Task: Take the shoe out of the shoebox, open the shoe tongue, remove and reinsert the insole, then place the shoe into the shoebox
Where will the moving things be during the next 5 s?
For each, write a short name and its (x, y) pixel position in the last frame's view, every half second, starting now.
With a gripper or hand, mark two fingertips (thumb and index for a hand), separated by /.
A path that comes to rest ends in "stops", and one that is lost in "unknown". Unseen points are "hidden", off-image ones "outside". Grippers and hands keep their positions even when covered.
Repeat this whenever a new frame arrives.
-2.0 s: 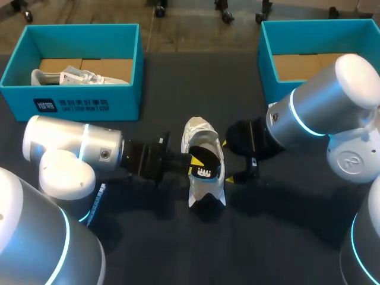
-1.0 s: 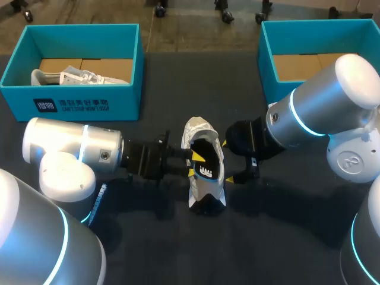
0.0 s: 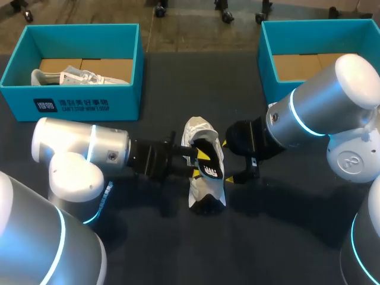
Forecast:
robot's left gripper: (208, 161)/(206, 169) (205, 170)/(205, 170) (204, 163)/(203, 164) (208, 158)/(204, 168) (204, 169)/(204, 169) (204, 151)/(198, 169) (203, 142)/(194, 168) (199, 129)/(182, 157) (199, 127)/(174, 150) (196, 125)/(166, 141) (197, 125)/(165, 140)
robot's right gripper: (229, 179)/(226, 149) (229, 179)/(226, 149) (229, 179)/(226, 149) (229, 179)/(226, 149) (229, 179)/(226, 149) (229, 179)/(226, 149) (229, 179)/(226, 149) (229, 179)/(226, 149) (235, 180)/(234, 150) (254, 177)/(252, 147) (272, 169)/(269, 139)

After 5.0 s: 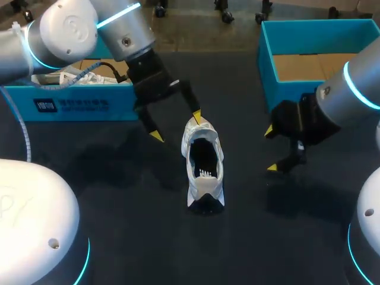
robot's left gripper: (197, 125)/(165, 140) (202, 139)/(170, 146) (192, 149)/(185, 149) (199, 165)/(199, 165) (202, 177)/(202, 177) (206, 182)/(206, 182) (207, 188)/(207, 188) (206, 163)/(206, 163) (210, 160)/(196, 162) (218, 155)/(187, 158) (219, 141)/(188, 144)
robot's right gripper: (272, 169)/(269, 139) (293, 156)/(287, 126) stops

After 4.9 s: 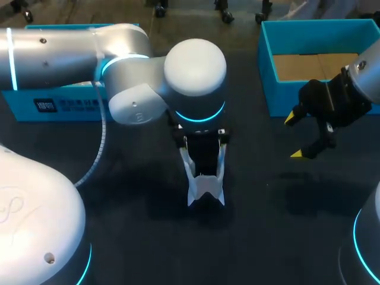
white sneaker: (204, 165) (204, 165) (204, 165) (204, 165) (204, 165) (204, 165) (204, 165) (204, 165) (204, 165) (203, 160) (199, 137)
robot's left gripper: (218, 143)/(187, 147) (217, 126)/(192, 129) (208, 137)/(195, 138) (209, 145)/(196, 146) (207, 145)/(192, 151) (206, 139)/(182, 160) (207, 143)/(190, 172) (207, 159)/(207, 192) (206, 173)/(207, 204) (208, 191)/(209, 207) (207, 189)/(208, 197)

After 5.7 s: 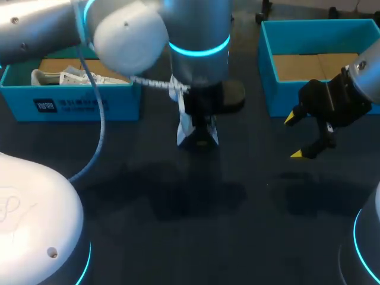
white sneaker: (194, 104) (192, 89) (186, 75) (173, 60) (146, 48) (109, 36) (72, 25) (53, 15) (46, 7) (43, 3) (40, 0)
robot's left gripper: (201, 134)/(202, 142) (199, 113)/(200, 121) (194, 106)/(193, 114) (171, 89)/(169, 96) (144, 73)/(142, 79) (104, 60)/(101, 66) (65, 46)/(63, 52) (43, 34)/(42, 39) (34, 24)/(32, 28) (27, 15)/(24, 19) (26, 13)/(23, 18)

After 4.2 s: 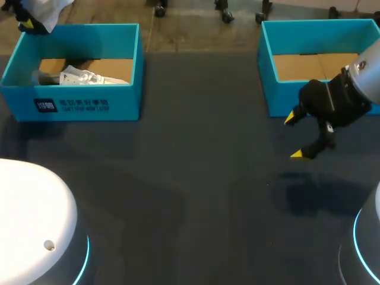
white sneaker: (46, 5) (40, 1) (39, 0) (47, 4) (55, 7) (60, 13) (66, 25) (76, 38) (85, 50) (87, 56) (87, 58)
hand on the right: outside outside outside outside outside outside outside outside (281, 12)/(284, 20) outside (217, 23)/(220, 30)
robot's left gripper: (33, 21)/(30, 25) (27, 14)/(25, 19) (21, 12)/(16, 17) (12, 16)/(6, 19) (12, 12)/(5, 13) (12, 12)/(5, 12) (22, 27)/(15, 27) (35, 41)/(29, 40) (47, 51)/(41, 51) (51, 59)/(45, 59) (56, 57)/(38, 56)

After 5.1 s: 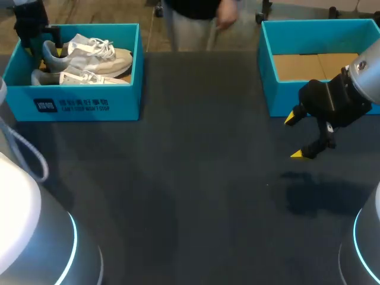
white sneaker: (80, 84) (80, 84) (80, 84) (80, 84) (80, 84) (80, 84) (80, 84) (80, 84) (79, 82) (71, 74) (61, 57)
hand on the left: outside outside (76, 20)/(69, 23) (38, 31)/(33, 36) outside outside outside outside (41, 25)/(35, 28) (110, 21)/(103, 25) outside
hand on the right: (217, 23)/(220, 30) (180, 41)/(184, 51) (163, 36)/(168, 44) (148, 14)/(153, 20) (135, 6)/(138, 11) (125, 7)/(130, 14) (115, 10)/(124, 21) (120, 11)/(129, 23) (126, 11)/(130, 20) outside (217, 27)/(223, 36)
robot's left gripper: (58, 53)/(35, 53) (55, 37)/(30, 38) (50, 39)/(22, 40) (45, 53)/(17, 51) (42, 65)/(15, 62) (46, 75)/(20, 72) (50, 85)/(25, 82) (49, 92)/(30, 89) (40, 91)/(34, 90) (29, 78)/(26, 77) (16, 55)/(12, 54)

